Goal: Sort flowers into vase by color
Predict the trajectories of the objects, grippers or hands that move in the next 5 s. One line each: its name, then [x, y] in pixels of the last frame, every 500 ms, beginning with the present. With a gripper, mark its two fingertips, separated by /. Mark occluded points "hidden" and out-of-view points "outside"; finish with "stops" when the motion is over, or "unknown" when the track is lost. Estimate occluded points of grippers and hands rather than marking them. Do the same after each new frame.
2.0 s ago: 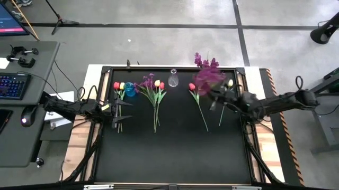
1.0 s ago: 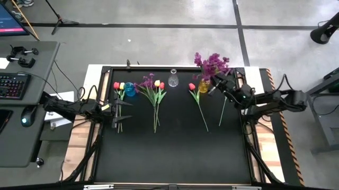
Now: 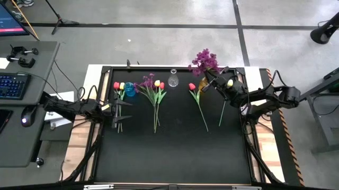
purple flower sprig: [207, 65] [209, 72] [211, 78] [212, 79] [208, 76] [208, 76] [208, 77] [208, 76] [208, 75] [209, 74] [209, 71]
right gripper: [206, 71]/[205, 72] [209, 77]/[208, 79] [212, 83]/[211, 84] [213, 84]/[212, 85] [209, 81]/[208, 83] [206, 81]/[205, 82] [206, 81]/[205, 83] [207, 81]/[206, 83] [208, 81]/[207, 82] [209, 80]/[208, 81] [209, 78]/[209, 79]

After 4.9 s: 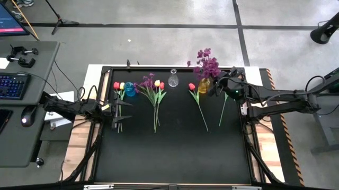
right gripper: [210, 78]/[209, 80] [208, 77]/[208, 78] [207, 77]/[207, 78] [213, 73]/[209, 81] [220, 69]/[214, 77] [219, 72]/[213, 82] [212, 80]/[209, 92] [195, 103]/[194, 113] [191, 110]/[190, 120] [193, 106]/[194, 116] [194, 105]/[194, 111]

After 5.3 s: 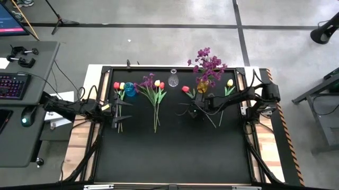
red tulip: [197, 103] [166, 101] [174, 68] [169, 54] [169, 54] [169, 54] [169, 55] [168, 58] [168, 61] stops
right gripper: [194, 105]/[194, 107] [171, 103]/[171, 105] [174, 70]/[173, 72] [169, 53]/[167, 54] [170, 53]/[168, 54] [171, 53]/[168, 54] [170, 60]/[167, 63] [166, 79]/[164, 84] [162, 97]/[162, 105] [160, 109]/[160, 119] [159, 106]/[160, 114]

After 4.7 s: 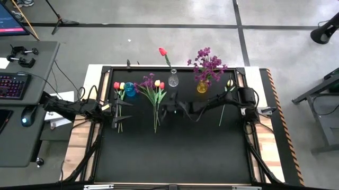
red tulip: [159, 103] [159, 103] [159, 103] [159, 103] [159, 102] [159, 102] [159, 102] [160, 102] [163, 101] [171, 100] [174, 89]
purple flower sprig: [149, 93] [149, 93] [149, 93] [149, 93] [149, 93] [149, 93] [149, 93] [149, 96] [150, 105] [150, 110] [150, 110]
right gripper: [160, 109]/[160, 119] [157, 105]/[160, 111] [156, 105]/[160, 111] [156, 107]/[160, 110] [157, 107]/[159, 109] [157, 107]/[159, 109] [157, 107]/[159, 109] [158, 107]/[159, 108] [161, 105]/[162, 107] [169, 105]/[169, 106] [173, 92]/[172, 94]

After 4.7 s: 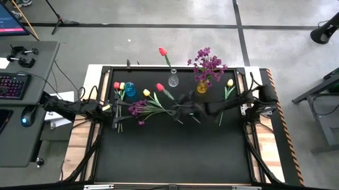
red tulip: [175, 100] [173, 81] [172, 62] [171, 50] [172, 51] [171, 51] [166, 53] stops
right gripper: [173, 105]/[173, 107] [172, 83]/[172, 85] [171, 62]/[170, 64] [172, 50]/[170, 51] [172, 50]/[170, 52] [171, 50]/[169, 52] [166, 51]/[165, 53] [165, 52]/[164, 54] [167, 52]/[165, 54] stops

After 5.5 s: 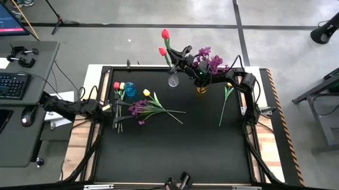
red tulip: [169, 50] [167, 51] [167, 52] [167, 52] [168, 57] [169, 61] stops
right gripper: [168, 49]/[167, 50] [167, 50]/[165, 51] [166, 50]/[165, 52] [166, 50]/[165, 52] [167, 49]/[164, 53] [167, 48]/[162, 54] [168, 51]/[163, 57] [169, 52]/[165, 58] [168, 54]/[166, 61] [170, 62]/[170, 70] [168, 81]/[173, 90]

